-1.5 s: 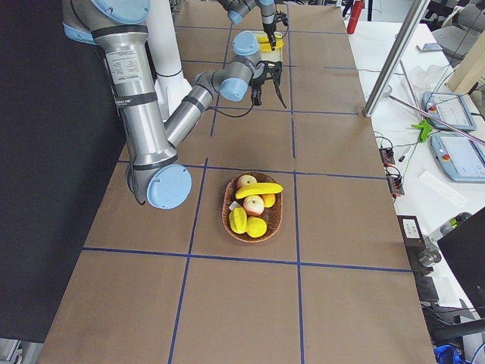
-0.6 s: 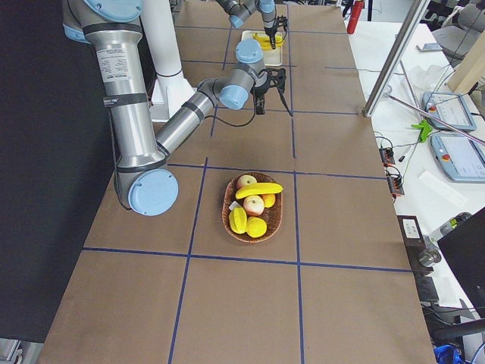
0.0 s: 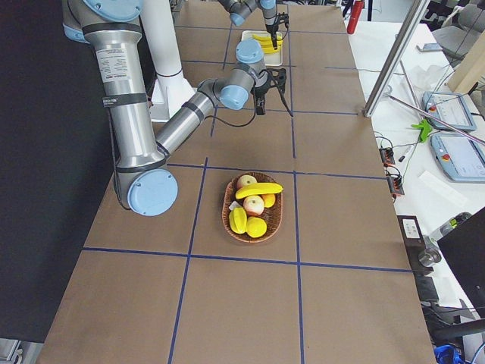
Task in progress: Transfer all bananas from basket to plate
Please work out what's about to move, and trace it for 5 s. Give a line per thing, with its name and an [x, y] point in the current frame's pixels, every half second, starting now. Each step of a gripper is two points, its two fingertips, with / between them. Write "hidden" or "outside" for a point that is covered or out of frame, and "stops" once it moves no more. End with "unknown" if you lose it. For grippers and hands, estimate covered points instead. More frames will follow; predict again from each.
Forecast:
yellow banana: [259, 189] [259, 189] [259, 189] [259, 189] [259, 188] [258, 186] [258, 185] [261, 157] [266, 123] [271, 89] [267, 77]
robot's left gripper: [273, 40]/[274, 49] [277, 35]/[280, 44] [278, 37]/[283, 44] [276, 42]/[281, 49] [276, 43]/[281, 50] [276, 43]/[281, 50] [276, 43]/[281, 50] [276, 44]/[281, 50] [277, 48]/[282, 54] [282, 54]/[289, 54] [285, 56]/[292, 53]
robot's right gripper: [264, 93]/[263, 113] [259, 111]/[259, 131] [252, 146]/[253, 165] [252, 173]/[255, 191] [252, 182]/[255, 199] [250, 181]/[253, 198] [249, 182]/[250, 189] [253, 168]/[254, 175] [274, 126]/[274, 133] [269, 82]/[268, 89] [253, 73]/[252, 79]

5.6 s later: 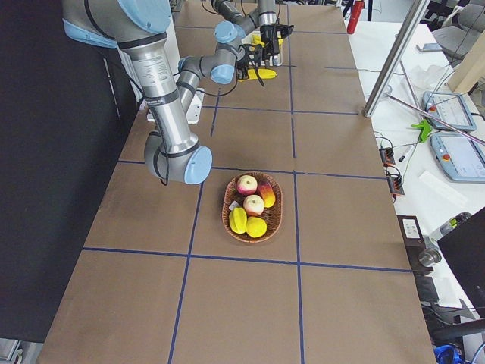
yellow banana: [258, 74] [259, 73] [259, 73] [261, 71] [273, 64] [273, 59] [269, 55] [266, 52] [264, 55] stops
robot's left gripper: [268, 70]/[275, 67] [262, 76]/[268, 73] [263, 79]/[265, 78] [266, 78]/[269, 76] [280, 69]/[282, 68] [280, 53]/[281, 54] [274, 48]/[276, 50] [272, 49]/[274, 51] [270, 47]/[273, 52] [271, 40]/[274, 44] [280, 12]/[279, 18]
robot's right gripper: [248, 71]/[247, 77] [248, 69]/[247, 76] [248, 69]/[247, 76] [248, 58]/[246, 77] [243, 57]/[241, 77] [253, 83]/[251, 101] [262, 95]/[260, 114] [264, 96]/[262, 114] [270, 101]/[268, 120] [284, 135]/[285, 155] [291, 186]/[297, 209]

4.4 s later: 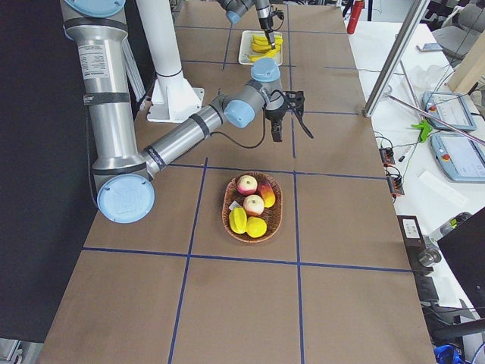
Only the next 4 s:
robot's left gripper: [269, 45]/[273, 49] [278, 20]/[278, 26] outside/[278, 3] outside outside stops
robot's right gripper: [280, 122]/[280, 142] [290, 170]/[295, 193] [284, 214]/[290, 240] [278, 227]/[282, 253] [277, 231]/[279, 258] [271, 237]/[270, 265] [267, 226]/[265, 254] stops

